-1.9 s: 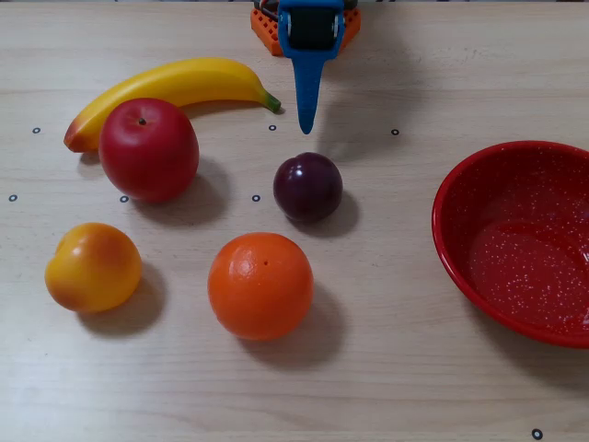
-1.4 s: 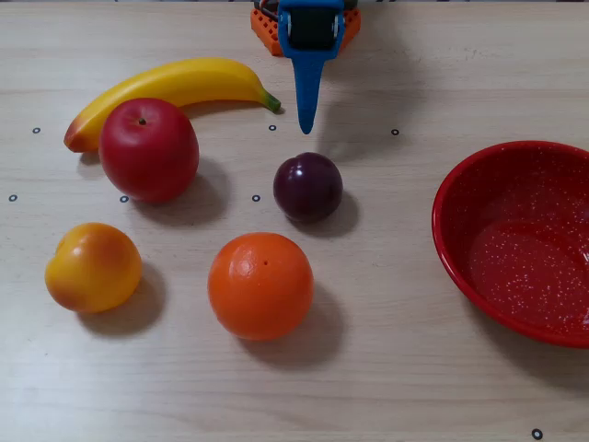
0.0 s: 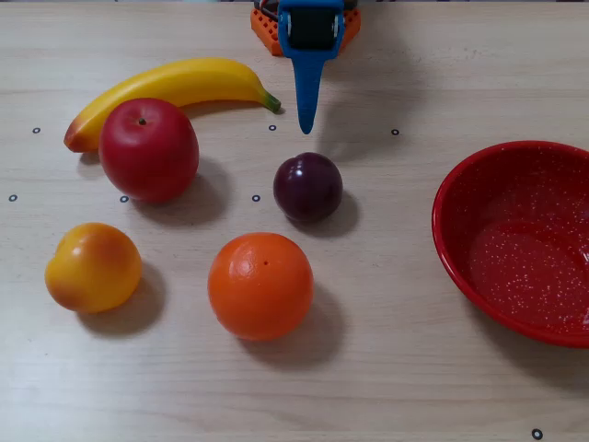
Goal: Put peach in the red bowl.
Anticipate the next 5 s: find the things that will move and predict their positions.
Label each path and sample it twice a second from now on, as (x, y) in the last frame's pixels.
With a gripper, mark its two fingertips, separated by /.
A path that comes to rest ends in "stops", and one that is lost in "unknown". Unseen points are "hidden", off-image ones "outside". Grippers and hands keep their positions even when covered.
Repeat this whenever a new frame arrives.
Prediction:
blue robot gripper: (306, 128)/(306, 132) (306, 128)/(306, 132) (305, 119)/(306, 122) (290, 101)/(291, 104) (245, 92)/(245, 94) (196, 103)/(195, 106) (165, 130)/(164, 133) (144, 150)/(141, 152) (133, 166)/(125, 166) (122, 181)/(110, 180) (117, 187)/(106, 186)

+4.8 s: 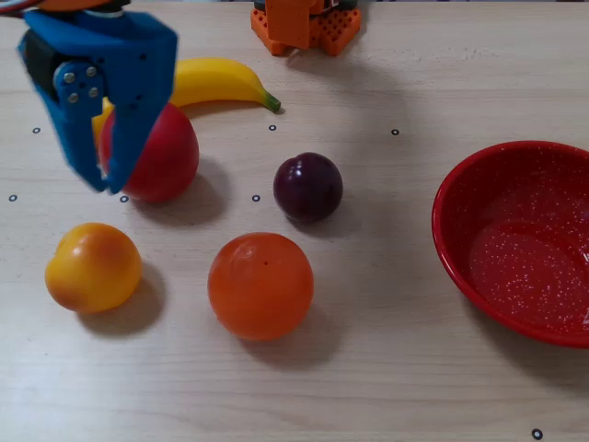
blue robot gripper: (115, 191)/(100, 189) (119, 182)/(115, 182) (123, 174)/(130, 176) (105, 171)/(130, 185) (80, 170)/(125, 197) (56, 169)/(120, 209) (84, 181)/(134, 211) (57, 165)/(169, 178) (40, 197)/(157, 199) (49, 234)/(162, 235) (51, 259)/(169, 265)

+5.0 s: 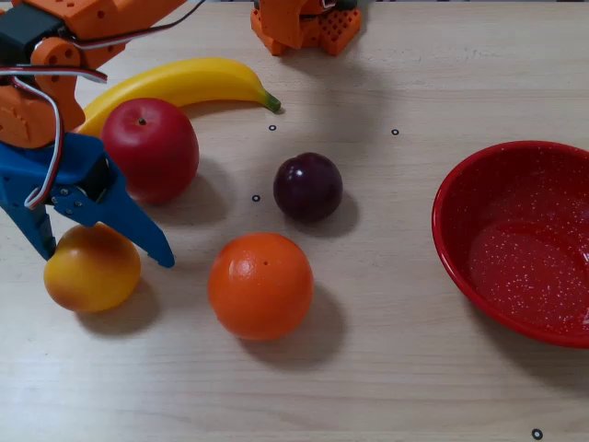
blue robot gripper: (51, 259)/(169, 265) (44, 268)/(161, 273) (45, 269)/(162, 274) (46, 271)/(164, 274) (52, 267)/(173, 275) (56, 265)/(179, 277) (54, 269)/(175, 282) (52, 272)/(170, 288) (51, 275)/(163, 293) (49, 274)/(156, 295) (47, 274)/(151, 295)

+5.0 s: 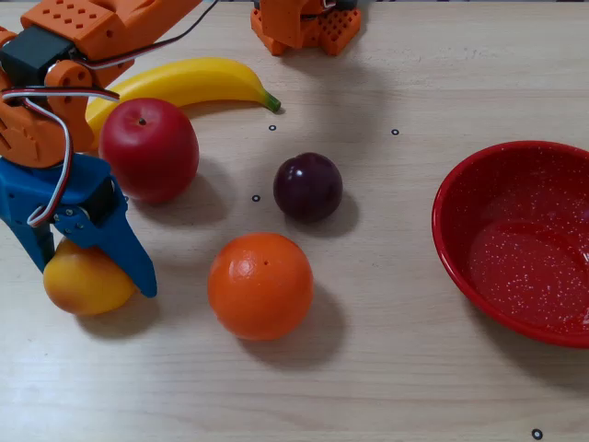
yellow-orange peach: (91, 271) (90, 273) (89, 275) (91, 273) (99, 265) (97, 258) (88, 220) (78, 183) (107, 103) (179, 94) (337, 80)
blue robot gripper: (47, 274)/(151, 295) (46, 275)/(147, 296) (45, 276)/(144, 296) (47, 275)/(147, 294) (56, 270)/(156, 282) (54, 261)/(154, 276) (43, 218)/(149, 247) (33, 175)/(143, 217) (59, 86)/(173, 142) (130, 70)/(242, 132) (282, 65)/(408, 107)

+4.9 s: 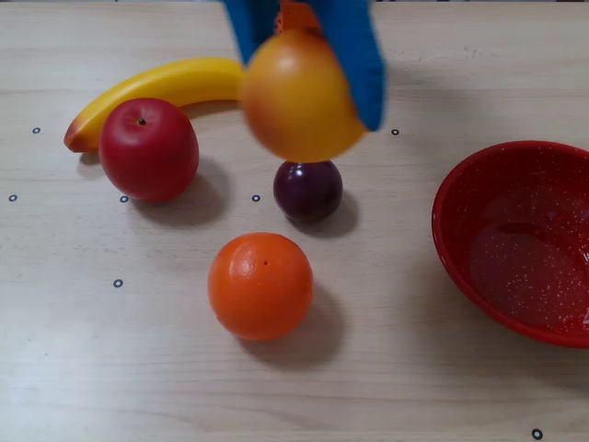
yellow-orange peach: (306, 96) (464, 19) (487, 77) (509, 142) (537, 185) (543, 219) (556, 234) (557, 228) (539, 221) (532, 218) (537, 220)
blue robot gripper: (252, 72)/(373, 128) (400, 39)/(548, 25) (433, 89)/(559, 94) (462, 148)/(572, 172) (487, 190)/(587, 208) (494, 222)/(587, 238) (505, 245)/(587, 239) (502, 243)/(587, 231) (520, 192)/(576, 160) (450, 142)/(500, 145) (364, 106)/(385, 107)

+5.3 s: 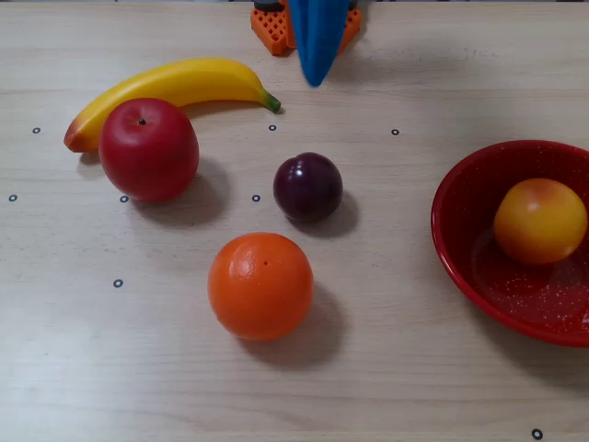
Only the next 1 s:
yellow-orange peach: (540, 221) (552, 227) (568, 234)
blue robot gripper: (313, 84)/(316, 85) (310, 43)/(311, 44) (300, 53)/(300, 55)

